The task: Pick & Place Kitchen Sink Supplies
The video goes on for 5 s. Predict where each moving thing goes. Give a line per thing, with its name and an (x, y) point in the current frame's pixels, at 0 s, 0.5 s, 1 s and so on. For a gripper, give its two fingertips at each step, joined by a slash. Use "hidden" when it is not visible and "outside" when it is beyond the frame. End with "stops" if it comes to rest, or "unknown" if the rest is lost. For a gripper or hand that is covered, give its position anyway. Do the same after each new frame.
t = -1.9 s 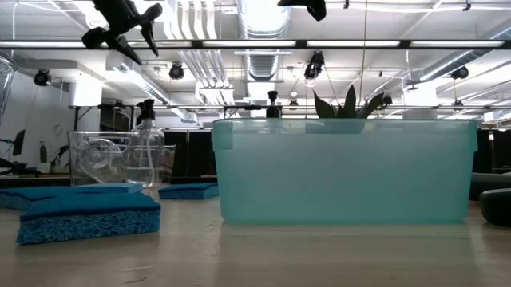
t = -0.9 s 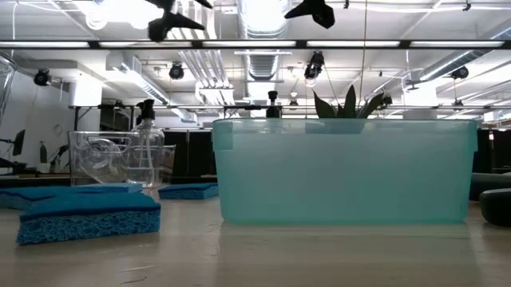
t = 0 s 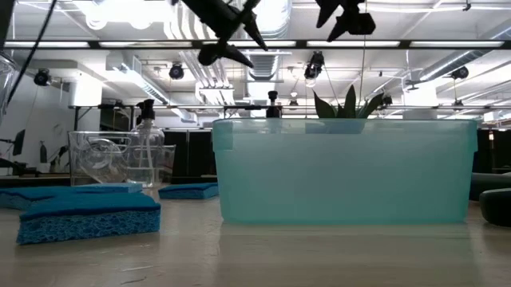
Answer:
clear soap dispenser with black pump: (273, 137) (273, 137) (273, 137) (271, 137) (268, 136) (255, 116) (207, 86) (151, 80) (142, 105) (143, 131) (142, 135)
robot's left gripper: (252, 66)/(265, 51) (263, 86)/(278, 73) (263, 100)/(278, 90) (260, 103)/(273, 96) (264, 102)/(269, 98) (253, 80)/(258, 76) (210, 41)/(215, 37) (155, 33)/(160, 31) (152, 54)/(157, 52) (149, 83)/(156, 81) (137, 95)/(148, 91)
robot's right gripper: (319, 28)/(328, 41) (332, 31)/(340, 42) (332, 32)/(340, 43) (330, 33)/(338, 43) (329, 33)/(337, 43) (327, 33)/(335, 44) (326, 35)/(335, 44) (320, 33)/(329, 43) (319, 32)/(327, 42) stops

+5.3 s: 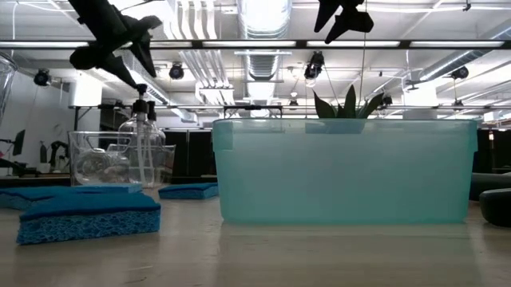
red-bristled scrub brush: hidden hidden hidden hidden hidden hidden hidden hidden (490, 159) (460, 148) (421, 135)
robot's left gripper: (137, 85)/(154, 76) (146, 47)/(160, 32) (175, 3)/outside outside outside outside outside stops
robot's right gripper: (316, 32)/(325, 42) (316, 31)/(325, 41) (321, 17)/(333, 30) (345, 4)/(362, 16) (400, 22)/(421, 31) (455, 94)/(480, 99) (479, 166)/(506, 167) (477, 196)/(500, 196) (479, 180)/(482, 181) (364, 87)/(366, 90) (297, 103)/(300, 105)

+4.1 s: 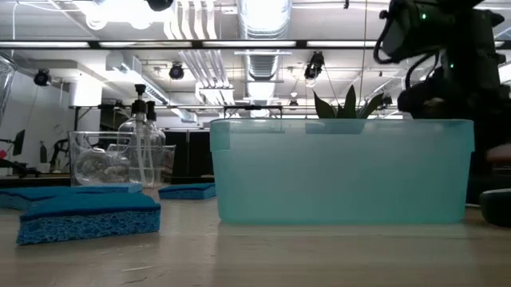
red-bristled scrub brush: (490, 159) (452, 146) (414, 132) (375, 118) (391, 167) (396, 177) stops
black-handled dish brush: (477, 186) (477, 186) (477, 186) (477, 186) (477, 186) (477, 186) (477, 186) (477, 186) (477, 186) (428, 135) (379, 84)
robot's right gripper: (477, 170)/(481, 170) (342, 75)/(344, 78) (305, 119)/(307, 121) (315, 146)/(318, 148) (319, 156)/(328, 161) (298, 91)/(319, 112) (400, 100)/(425, 111) (452, 167)/(479, 172) (476, 201)/(500, 203) (480, 183)/(489, 185) (386, 70)/(395, 80)

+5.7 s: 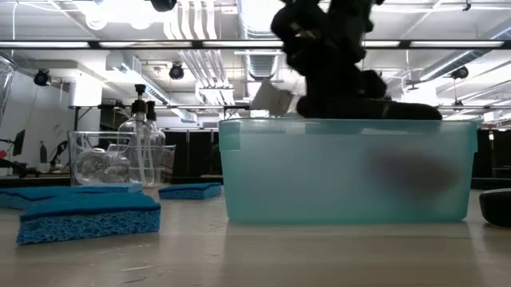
translucent teal bin: (348, 171) (325, 171) stops
red-bristled scrub brush: (396, 177) (374, 174) (370, 175) (372, 176) stops
black-handled dish brush: (347, 104) (329, 150) (334, 153) (334, 157) (335, 161) stops
black brush with fanned white bristles: (503, 207) (503, 207) (503, 207) (503, 207) (503, 207) (504, 208) (503, 206) (499, 186) (496, 103) (411, 67) (313, 43)
robot's right gripper: (312, 112)/(320, 118) (288, 148)/(299, 153) (289, 141)/(309, 151) (304, 49)/(328, 83) outside/(503, 56) outside outside outside outside (359, 30)/(372, 46) (265, 57)/(278, 70)

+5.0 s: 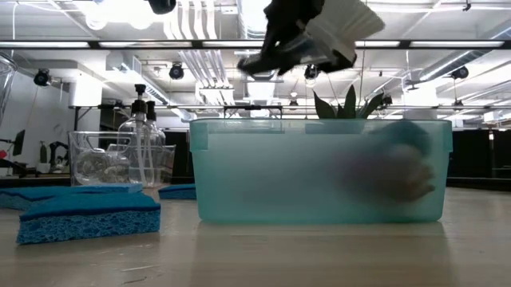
translucent teal bin: (321, 171) (329, 171) (336, 171) stops
red-bristled scrub brush: (375, 177) (386, 180) (398, 183) stops
black-handled dish brush: (335, 163) (343, 164) (351, 165) stops
black brush with fanned white bristles: (313, 43) (336, 75) (359, 107) (361, 110) (362, 113) stops
red and white dish brush: hidden hidden hidden hidden hidden hidden hidden hidden hidden (501, 169) (448, 78)
robot's right gripper: (265, 57)/(278, 70) (271, 118)/(286, 128) (268, 125)/(292, 139) (280, 51)/(312, 80) (412, 47)/(455, 61) outside outside outside outside outside (498, 86)/(504, 88)

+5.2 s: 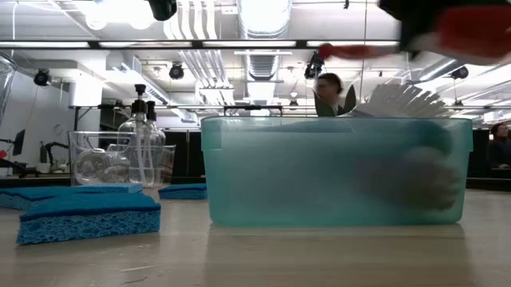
red and white dish brush: (427, 41) (315, 39) (279, 102) (284, 136) (267, 166) (269, 170) stops
robot's left gripper: outside outside outside outside (204, 16)/outside (181, 60)/(185, 30) (130, 118)/(132, 104) (106, 145)/(88, 135) (120, 164)/(105, 165) (112, 181)/(92, 185) (101, 194)/(96, 195)
robot's right gripper: (405, 55)/(410, 58) (299, 43)/(303, 48) (272, 113)/(277, 116) (270, 125)/(282, 134) (239, 37)/(259, 60) outside/(278, 6) outside/(279, 3) outside/(279, 6) outside/(280, 11) outside/(279, 14) (267, 1)/(278, 15)

